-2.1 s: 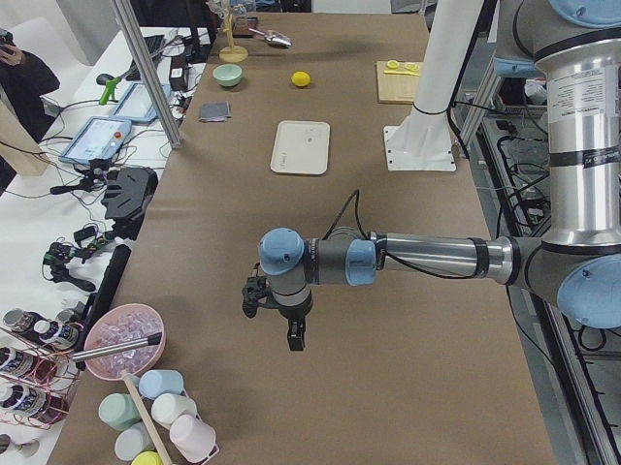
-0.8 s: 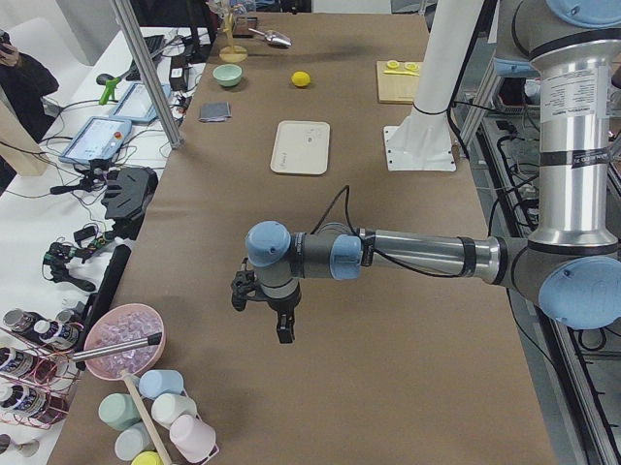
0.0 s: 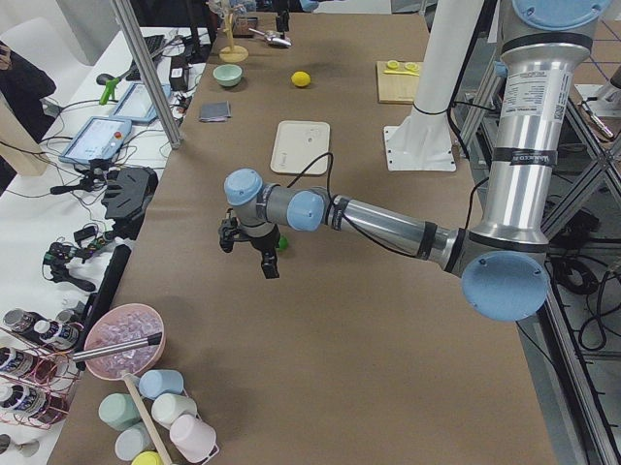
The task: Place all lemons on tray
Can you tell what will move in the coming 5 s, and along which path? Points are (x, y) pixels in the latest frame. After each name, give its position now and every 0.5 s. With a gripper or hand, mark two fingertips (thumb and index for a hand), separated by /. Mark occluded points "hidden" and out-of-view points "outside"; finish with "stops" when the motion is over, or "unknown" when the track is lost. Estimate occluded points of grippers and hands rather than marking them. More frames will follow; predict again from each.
yellow lemon: (301, 79) (301, 79) (301, 79) (301, 79) (301, 79) (301, 79) (301, 79) (293, 77) (286, 76) hidden hidden
green lemon: (278, 242) (278, 242) (278, 242) (278, 242) (278, 242) (279, 237) (279, 222) (280, 203) (280, 185) (280, 179) (279, 174)
robot's left gripper: (275, 277)/(276, 250) (289, 246)/(289, 222) (283, 242)/(283, 220) (278, 250)/(280, 229) (277, 251)/(280, 231) (277, 246)/(278, 234) (278, 230)/(279, 218) (284, 207)/(285, 196) (281, 190)/(281, 179) (279, 175)/(278, 165) (283, 171)/(281, 162)
robot's right gripper: (284, 42)/(287, 34) (279, 59)/(282, 51) (284, 72)/(285, 63) (290, 78)/(290, 69) (295, 82)/(294, 73) (300, 85)/(299, 76) (304, 86)/(303, 78) (302, 83)/(301, 77) (288, 83)/(288, 77) (278, 96)/(278, 91) (287, 113)/(286, 109)

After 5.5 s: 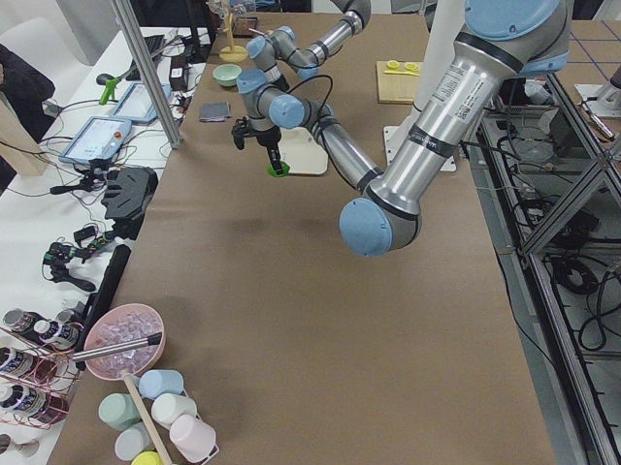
green lemon: (278, 169) (282, 160) (285, 152) (289, 148) (293, 144) (298, 141) hidden hidden hidden hidden hidden
robot's left gripper: (281, 175)/(279, 165) (281, 171)/(279, 161) (288, 156)/(285, 147) (292, 150)/(289, 143) (297, 149)/(293, 142) (302, 145)/(297, 138) (305, 144)/(298, 133) (299, 168)/(293, 152) (281, 190)/(279, 171) (288, 232)/(290, 210) (279, 280)/(285, 254)
robot's right gripper: (299, 123)/(297, 119) (304, 127)/(302, 123) (296, 120)/(294, 115) (280, 99)/(279, 95) (290, 74)/(290, 70) (304, 59)/(304, 54) (300, 38)/(300, 31) (297, 23)/(299, 15) (298, 18)/(301, 9) stops

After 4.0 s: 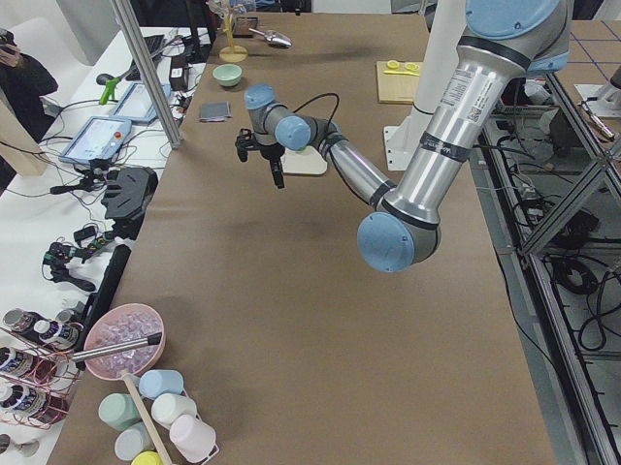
bystander's hand: (5, 46)/(0, 51) (3, 53)/(0, 59) (2, 61)/(0, 66) (1, 67)/(0, 72) (1, 66)/(0, 71) (2, 66)/(0, 71) (8, 58)/(7, 57) (17, 48)/(15, 40) (13, 49)/(12, 38) stops
robot's left gripper: (282, 188)/(279, 169) (287, 228)/(289, 207) (280, 277)/(286, 251) (288, 310)/(299, 282) (310, 338)/(321, 308) (319, 353)/(327, 320) (326, 352)/(332, 317) (326, 346)/(332, 312) stops

